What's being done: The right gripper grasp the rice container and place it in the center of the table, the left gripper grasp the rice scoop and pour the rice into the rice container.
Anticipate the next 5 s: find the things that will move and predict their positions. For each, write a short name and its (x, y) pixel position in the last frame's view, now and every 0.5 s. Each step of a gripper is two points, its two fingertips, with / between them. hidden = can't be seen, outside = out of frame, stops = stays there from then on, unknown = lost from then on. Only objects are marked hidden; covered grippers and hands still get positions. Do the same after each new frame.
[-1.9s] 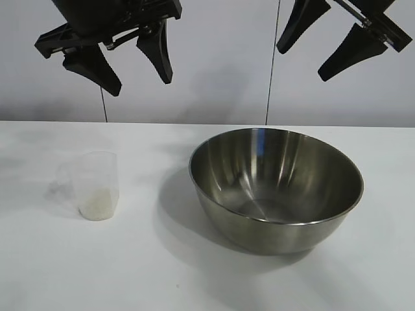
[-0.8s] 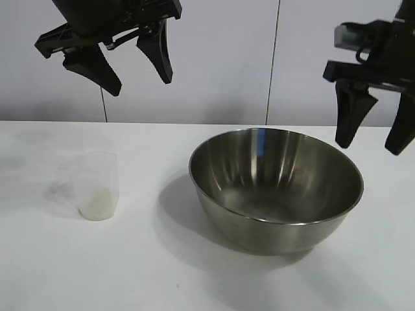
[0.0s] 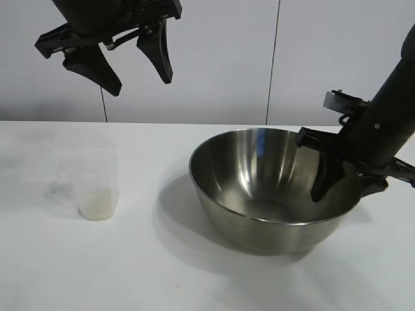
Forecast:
steel bowl: (276, 190) (256, 184) (209, 141) (182, 178) (184, 187) (187, 192) stops
robot's right gripper: (320, 202)/(335, 207) (314, 201)/(315, 202) (267, 151)/(268, 152) (245, 187)/(246, 187) (250, 198)/(253, 199) (253, 192)/(281, 201) (311, 118)/(340, 130) (335, 95)/(365, 108) stops

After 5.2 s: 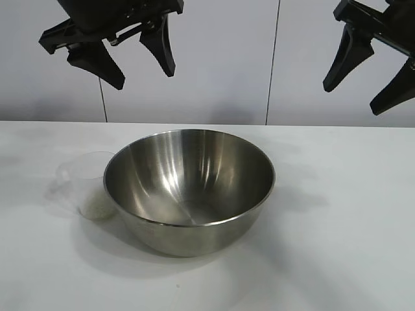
robot's left gripper: (136, 84)/(168, 75) (106, 83)/(142, 84) outside outside outside/(36, 106) outside/(32, 138) (1, 220)/(36, 222) (18, 213)/(51, 219) (32, 203)/(65, 210) (41, 193)/(72, 198) (46, 184)/(73, 188)

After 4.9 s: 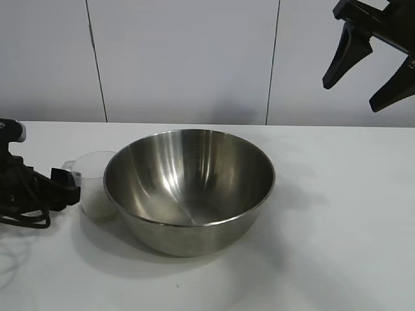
clear plastic rice scoop: (95, 185) (77, 172) (70, 122) (129, 101) (172, 129) (172, 141) (166, 152) (162, 155) (160, 145) (157, 140) (158, 130)
robot's left gripper: (44, 183)/(75, 188) (59, 177)/(61, 177) (52, 115)/(52, 115) (118, 83)/(118, 83) (181, 110)/(181, 110) (191, 97)/(191, 97) (199, 112)/(199, 113) (197, 116)/(197, 116) (193, 104)/(193, 104) (187, 107)/(187, 108) (171, 99)/(171, 99)

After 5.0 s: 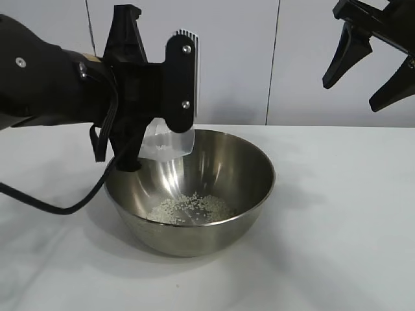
clear plastic rice scoop: (158, 130) (159, 123) (161, 120) (148, 107) (104, 62) (65, 73) (21, 103) (37, 152) (42, 187) (42, 192) (42, 192)
robot's left gripper: (169, 100)/(169, 100) (159, 98)/(159, 98) (153, 96)/(153, 97) (139, 84)/(139, 84) (82, 45)/(82, 45) (41, 73)/(41, 73) outside (29, 156)/(29, 156) (30, 193)/(30, 193) outside/(19, 213) outside
robot's right gripper: (334, 90)/(364, 104) (334, 90)/(364, 104) (334, 90)/(364, 104) (334, 91)/(365, 105) (333, 91)/(363, 105) (333, 91)/(363, 105) (332, 87)/(362, 101) (332, 87)/(361, 101) (329, 85)/(359, 100) stops

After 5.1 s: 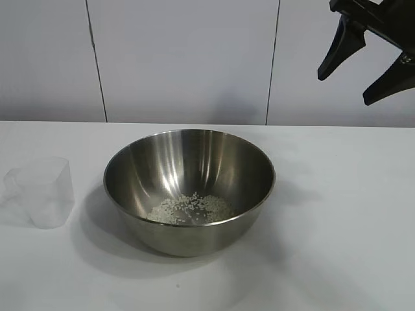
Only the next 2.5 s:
robot's left gripper: outside (4, 81)/(24, 77) (82, 55)/(105, 52) (132, 97)/(153, 93) (117, 98)/(138, 92) (119, 98)/(140, 92)

